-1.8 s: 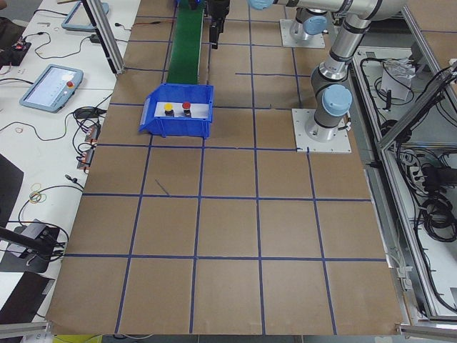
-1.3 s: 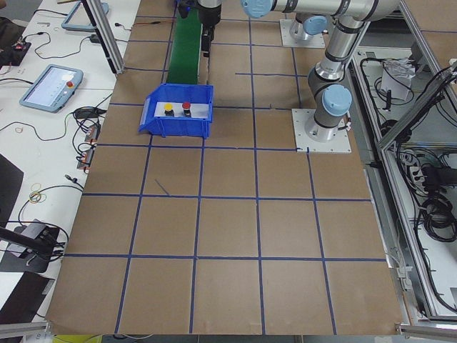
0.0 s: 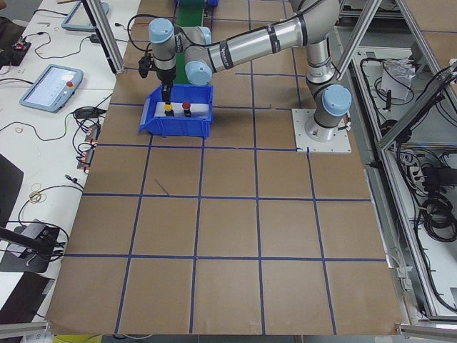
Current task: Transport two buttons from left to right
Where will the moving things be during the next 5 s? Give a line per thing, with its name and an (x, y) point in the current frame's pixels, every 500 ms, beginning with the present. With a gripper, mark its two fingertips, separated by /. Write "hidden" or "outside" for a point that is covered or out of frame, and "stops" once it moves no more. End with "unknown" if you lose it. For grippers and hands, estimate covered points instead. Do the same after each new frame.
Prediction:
yellow push button: (169, 110) (169, 110) (169, 110) (169, 110) (169, 109) (170, 94) (171, 79) (175, 63) (179, 57) (179, 61) (180, 66)
robot's left gripper: (168, 105)/(170, 89) (166, 111)/(167, 95) (168, 114)/(168, 98) (168, 116)/(168, 101) (169, 116)/(169, 104) (166, 110)/(166, 103) (168, 86)/(169, 80) (175, 61)/(175, 56) (180, 56)/(180, 50) (182, 63)/(181, 57) (179, 67)/(179, 61)

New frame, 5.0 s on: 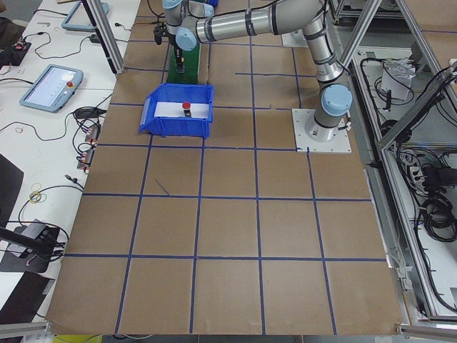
yellow push button: (180, 66) (180, 64) (181, 63) (181, 61) (181, 59) (181, 57) (182, 55) (182, 54) hidden hidden hidden
robot's left gripper: (179, 67)/(179, 61) (179, 68)/(178, 56) (172, 66)/(172, 53) (164, 81)/(163, 67) (167, 92)/(166, 77) (170, 94)/(170, 79) (172, 94)/(171, 80) (172, 95)/(172, 80) (179, 99)/(178, 84) (185, 108)/(184, 94) (186, 112)/(186, 98)

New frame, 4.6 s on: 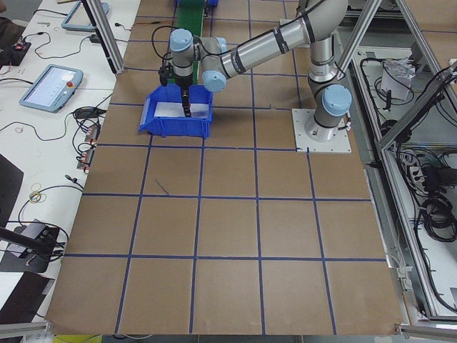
red push button: (186, 109) (186, 109) (186, 109) (186, 102) (184, 87) (183, 72) (182, 71) stops
robot's left gripper: (186, 110)/(185, 95) (186, 113)/(186, 98) (186, 113)/(187, 99) (185, 110)/(186, 103) (181, 98)/(181, 92) (182, 71)/(182, 65) (179, 68)/(178, 61) (179, 71)/(179, 65) (178, 72)/(177, 66) (177, 72)/(176, 65) (177, 72)/(175, 59)

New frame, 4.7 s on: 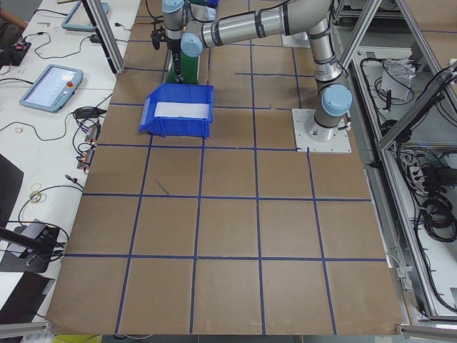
red push button: (179, 74) (179, 72) (179, 70) (179, 68) (180, 66) (180, 64) (180, 62) (181, 60) (181, 58) (181, 57) (182, 55)
robot's left gripper: (177, 73)/(176, 62) (176, 69)/(175, 55) (186, 66)/(185, 52) (197, 69)/(194, 54) (201, 68)/(197, 53) (202, 63)/(199, 48) (206, 54)/(202, 38) (210, 49)/(206, 33) stops
robot's right gripper: outside outside outside outside outside outside outside (182, 1)/outside stops

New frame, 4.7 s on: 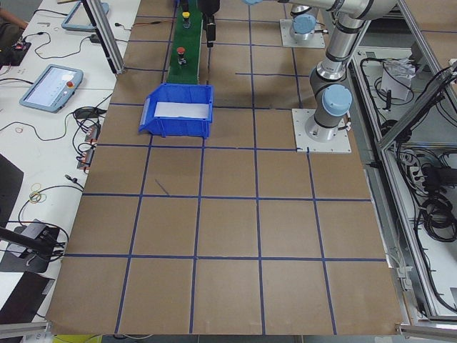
yellow push button: (186, 19) (187, 18) (187, 16) (187, 15) (187, 14) (187, 13) (187, 11) (187, 10) (188, 9) hidden hidden
red push button: (181, 56) (182, 54) (182, 52) (182, 50) (182, 49) (183, 47) (183, 45) (183, 44) (183, 42) stops
robot's right gripper: (182, 2)/outside (185, 2)/outside (193, 4)/outside (195, 6)/outside (196, 4)/outside (196, 5)/(183, 2) stops

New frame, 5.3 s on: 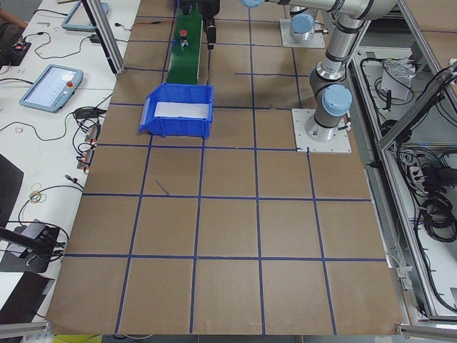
red push button: (184, 38) (184, 36) (184, 34) (184, 33) (184, 32) (184, 31) (185, 29) (185, 28) (185, 26) stops
robot's right gripper: (194, 5)/(180, 2) (194, 5)/(180, 3) (193, 6)/(182, 3) (191, 3)/(186, 2) outside outside outside outside outside outside outside

